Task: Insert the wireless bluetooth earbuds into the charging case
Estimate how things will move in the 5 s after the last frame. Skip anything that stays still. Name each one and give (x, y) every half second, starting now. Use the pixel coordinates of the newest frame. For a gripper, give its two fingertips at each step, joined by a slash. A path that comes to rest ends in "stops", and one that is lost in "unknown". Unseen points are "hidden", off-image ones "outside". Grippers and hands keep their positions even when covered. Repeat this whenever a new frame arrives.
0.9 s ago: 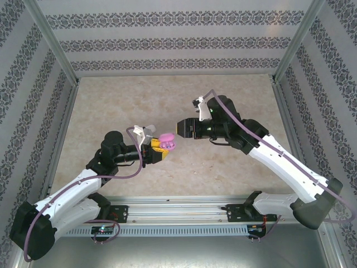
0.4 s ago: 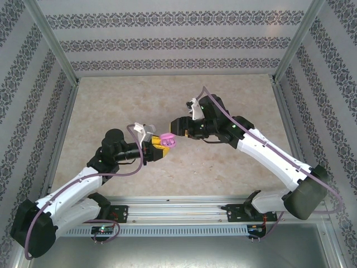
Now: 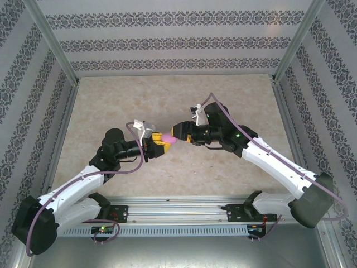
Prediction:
pink earbud charging case: (168, 138) (167, 133) (165, 134) (168, 129) (177, 126) (181, 125) stops
robot's left gripper: (167, 139)/(170, 143) (168, 135)/(170, 139) (164, 134)/(168, 142) (154, 132)/(162, 146) (145, 135)/(156, 145) (145, 136)/(157, 146) (145, 137)/(157, 147) (127, 130)/(145, 137) (108, 135)/(128, 138) (109, 129)/(128, 131) (107, 123)/(127, 124)
robot's right gripper: (171, 134)/(179, 137) (169, 133)/(172, 136) (168, 132)/(170, 134) (171, 124)/(173, 127) (178, 124)/(181, 126) (183, 122)/(185, 125) (187, 123)/(193, 127) (211, 118)/(230, 121) (236, 130)/(257, 132) (238, 127)/(257, 130) (233, 122)/(252, 124)

